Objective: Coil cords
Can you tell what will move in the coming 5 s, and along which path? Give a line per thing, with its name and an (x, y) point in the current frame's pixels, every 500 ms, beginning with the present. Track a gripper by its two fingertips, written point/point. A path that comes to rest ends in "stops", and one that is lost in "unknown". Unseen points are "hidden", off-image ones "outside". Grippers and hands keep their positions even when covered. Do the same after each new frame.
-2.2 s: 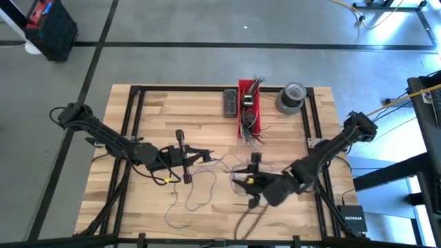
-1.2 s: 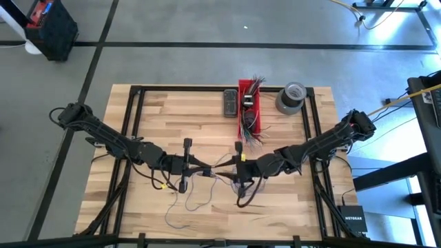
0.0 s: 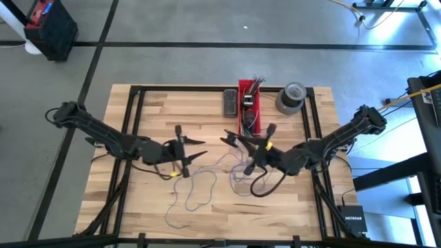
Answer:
small black wire spool: (230, 139) (231, 145) (229, 147) (230, 153) (231, 159) (229, 163) (226, 151) (218, 145) (220, 139) (232, 135) (235, 137)
robot's left gripper: (207, 144)/(208, 152) (233, 159)/(232, 166) (242, 162)/(241, 170) (243, 166)/(242, 167) (218, 150)/(218, 150) (210, 149)/(210, 149) (215, 154)/(216, 155) (225, 153)/(225, 154) stops
robot's right gripper: (237, 136)/(237, 135) (236, 143)/(236, 142) (235, 144)/(235, 144) (235, 145)/(235, 145) (239, 153)/(239, 153) (235, 160)/(235, 160) (230, 148)/(231, 147) (223, 141)/(223, 141) (225, 134)/(225, 134) (240, 132)/(240, 131) (241, 138)/(242, 137)

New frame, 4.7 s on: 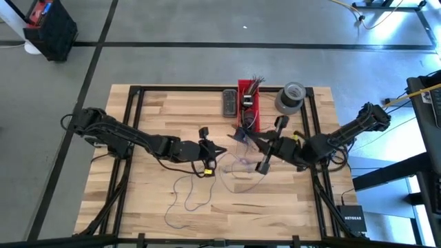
small black wire spool: (239, 134) (232, 138) (231, 139) (234, 136) (240, 129) (247, 122) (284, 77) (315, 46) (331, 25) (333, 12) (313, 23)
thin blue wire: (216, 176) (215, 180) (215, 182) (216, 182) (217, 180) (218, 178) (225, 168) (230, 161) (233, 156) (233, 154) (229, 158)
robot's left gripper: (227, 149)/(227, 149) (227, 154)/(227, 159) (236, 169)/(234, 177) (245, 165)/(245, 171) (245, 162)/(244, 162) (234, 168)/(234, 168) (220, 168)/(220, 168) (214, 170)/(214, 170) (209, 171)/(209, 172) stops
robot's right gripper: (246, 133)/(246, 133) (237, 139)/(237, 138) (238, 136)/(238, 136) (238, 136)/(238, 136) (238, 136)/(238, 136) (253, 118)/(253, 118) (295, 75)/(295, 75) (320, 51)/(320, 51) (341, 24)/(341, 24) (347, 9)/(347, 8) (321, 26)/(321, 26)

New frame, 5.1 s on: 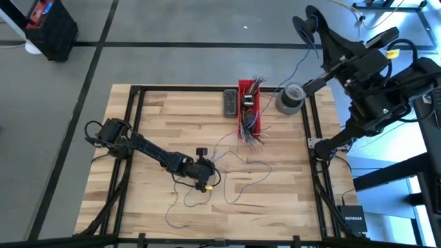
small black wire spool: (309, 25) (293, 45) (281, 67) (275, 74) (274, 75) (296, 59) (327, 38) (327, 35) (299, 49) (272, 77) (245, 109)
thin blue wire: (228, 158) (225, 162) (222, 166) (221, 167) (221, 167) (221, 166) (220, 162) (218, 162) (216, 165) (213, 170) (209, 175)
robot's left gripper: (209, 170)/(209, 173) (201, 159)/(201, 165) (199, 152)/(200, 158) (203, 148)/(206, 153) (203, 152)/(205, 157) (195, 154)/(195, 154) (168, 159)/(168, 159) (164, 161)/(164, 161) (162, 158)/(163, 163) (176, 153)/(177, 157) (190, 142)/(192, 147)
robot's right gripper: (320, 27)/(321, 26) (299, 46)/(300, 45) (287, 74)/(287, 73) (283, 74)/(283, 73) (282, 74)/(283, 73) (298, 61)/(299, 61) (338, 37)/(339, 37) (337, 35)/(337, 35) (307, 47)/(307, 46) (280, 77)/(280, 76) (249, 105)/(249, 105)

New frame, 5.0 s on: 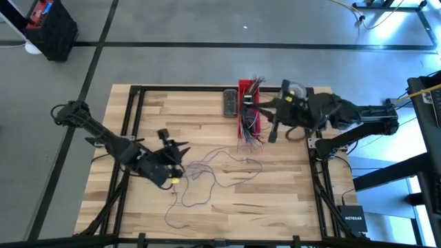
small black wire spool: (245, 109) (232, 125) (235, 143) (232, 142) (230, 145) (229, 149) (228, 151) (227, 153) (226, 155) (226, 155) (228, 149)
robot's left gripper: (190, 142)/(192, 147) (226, 153)/(226, 157) (245, 156)/(245, 159) (248, 154)/(247, 157) (247, 162)/(246, 165) (247, 159)/(247, 162) (246, 164)/(246, 166) stops
robot's right gripper: (249, 105)/(249, 105) (236, 122)/(236, 121) (240, 139)/(240, 139) (236, 138)/(237, 138) (235, 140)/(235, 140) (232, 146)/(232, 146) (231, 148)/(231, 147) (231, 149)/(231, 148) (231, 149)/(231, 149) (230, 150)/(230, 149) (232, 145)/(232, 145)

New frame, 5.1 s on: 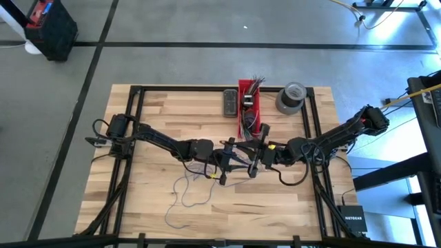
small black wire spool: (228, 147) (228, 149) (228, 149) (231, 151) (231, 147) (229, 140) (227, 132) (226, 130) (222, 130) (224, 126) (230, 118)
robot's left gripper: (248, 166)/(248, 168) (250, 162)/(249, 169) (255, 164)/(254, 170) (250, 159)/(250, 159) (220, 141)/(220, 141) (204, 131)/(204, 131) (210, 141)/(210, 141) (217, 139)/(217, 140) (228, 141)/(228, 141) (233, 141)/(233, 141) (233, 139)/(233, 139)
robot's right gripper: (233, 145)/(233, 145) (234, 147)/(234, 146) (234, 146)/(234, 146) (235, 148)/(235, 148) (241, 148)/(242, 148) (237, 142)/(237, 141) (232, 129)/(232, 129) (231, 126)/(231, 126) (227, 129)/(227, 129) (227, 124)/(227, 124) (239, 116)/(239, 115)

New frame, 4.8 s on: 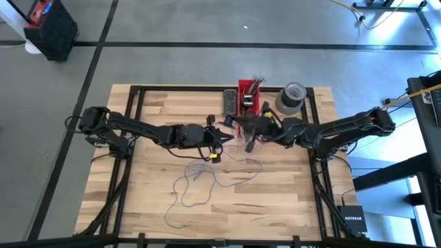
small black wire spool: (228, 121) (234, 114) (238, 111) (235, 125) (233, 139) (223, 127) (215, 120) (215, 121) (218, 120) (217, 114) (216, 110)
robot's left gripper: (233, 139)/(233, 139) (233, 139)/(233, 139) (233, 140)/(233, 140) (217, 130)/(217, 130) (196, 115)/(197, 116) (205, 128)/(205, 128) (218, 130)/(218, 130) (223, 133)/(223, 134) (200, 119)/(200, 119) (210, 136)/(210, 136) (216, 130)/(216, 130)
robot's right gripper: (234, 118)/(234, 117) (242, 112)/(242, 112) (248, 100)/(248, 100) (242, 122)/(242, 121) (236, 135)/(236, 135) (227, 119)/(228, 119) (218, 118)/(218, 118) (220, 116)/(220, 116) (220, 127)/(221, 126) (223, 117)/(223, 117) (225, 109)/(225, 109)

